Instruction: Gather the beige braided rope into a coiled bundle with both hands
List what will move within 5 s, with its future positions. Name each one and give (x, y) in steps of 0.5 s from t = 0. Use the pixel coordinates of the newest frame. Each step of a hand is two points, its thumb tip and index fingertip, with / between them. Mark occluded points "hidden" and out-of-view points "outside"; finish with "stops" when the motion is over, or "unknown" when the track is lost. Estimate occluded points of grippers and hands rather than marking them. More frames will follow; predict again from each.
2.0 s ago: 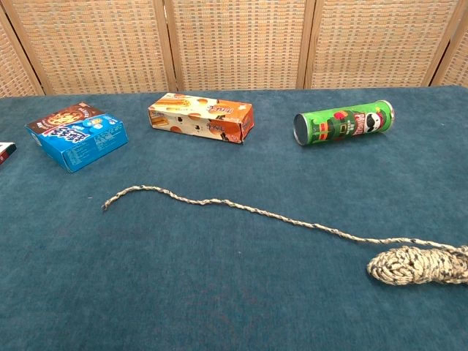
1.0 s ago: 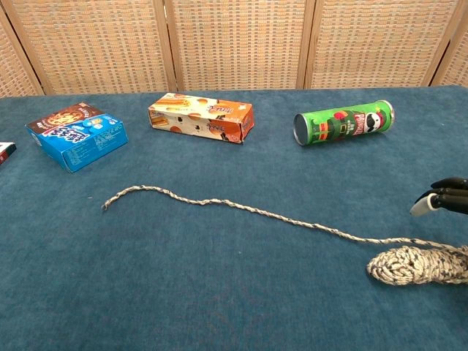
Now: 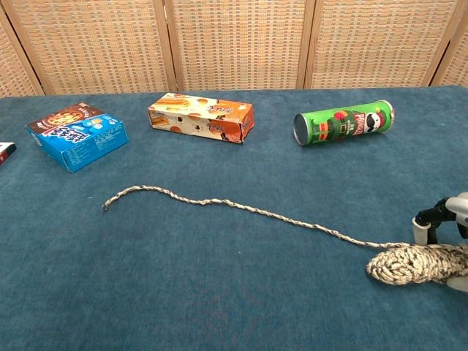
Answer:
beige braided rope: (417, 263) (415, 251) (415, 252) (414, 254) (415, 252) (415, 250) (415, 247) (409, 231) (372, 172) (302, 108) (240, 98)
left robot hand: outside outside (92, 181)/(113, 142) (113, 185)/(130, 155) (137, 188)/(147, 171) (149, 192)/(157, 182) (151, 193)/(155, 187) (142, 181)/(145, 176) (127, 161)/(131, 155) (115, 150)/(120, 145) (110, 135)/(116, 129)
right robot hand: (448, 282)/(422, 245) (443, 264)/(429, 234) (443, 266)/(427, 235) (442, 267)/(426, 236) (444, 265)/(428, 235) (446, 263)/(430, 232) (447, 260)/(432, 229) (437, 245)/(421, 212) (393, 185)/(378, 150) (320, 117)/(309, 84) (252, 102)/(244, 76)

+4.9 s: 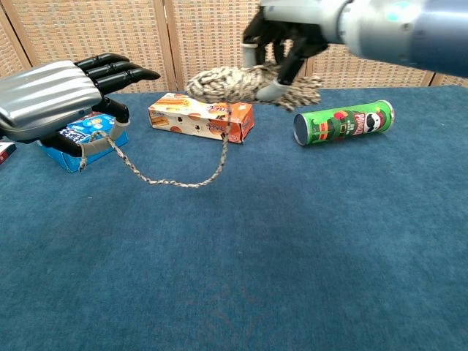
beige braided rope: (246, 91) (214, 124) (216, 140) (207, 162) (209, 162) (214, 153) (210, 157) (193, 172) (182, 158) (178, 114) (193, 80)
left robot hand: (107, 143)/(113, 137) (121, 102)/(127, 94) (156, 0)/(162, 0) outside outside outside outside outside outside (126, 25)/(121, 15) (124, 66)/(122, 58)
right robot hand: (259, 95)/(250, 69) (224, 129)/(218, 104) (225, 150)/(218, 127) (217, 173)/(208, 149) (219, 173)/(210, 149) (222, 164)/(215, 141) (214, 167)/(209, 143) (196, 183)/(190, 159) (190, 171)/(183, 144) (187, 126)/(188, 100) (195, 88)/(204, 66)

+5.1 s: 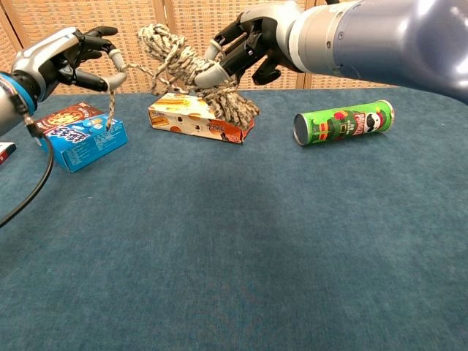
beige braided rope: (197, 75) (215, 78) (224, 87) (228, 95) (224, 106) (214, 118) (202, 127) (197, 119) (195, 114) (192, 108) (192, 108)
left robot hand: (124, 76)/(122, 69) (137, 100)/(137, 92) (151, 108)/(153, 98) (159, 107)/(160, 96) (191, 67)/(191, 55) (226, 0)/(225, 0) (209, 7)/(208, 0) (188, 28)/(186, 18) (176, 37)/(174, 29) (167, 62)/(169, 41) (155, 92)/(175, 15)
right robot hand: (197, 81)/(208, 61) (217, 82)/(229, 63) (226, 91)/(237, 71) (233, 100)/(242, 80) (228, 114)/(233, 91) (217, 129)/(217, 105) (208, 137)/(204, 112) (206, 131)/(203, 105) (205, 126)/(203, 98) (203, 119)/(200, 91) (204, 118)/(200, 89)

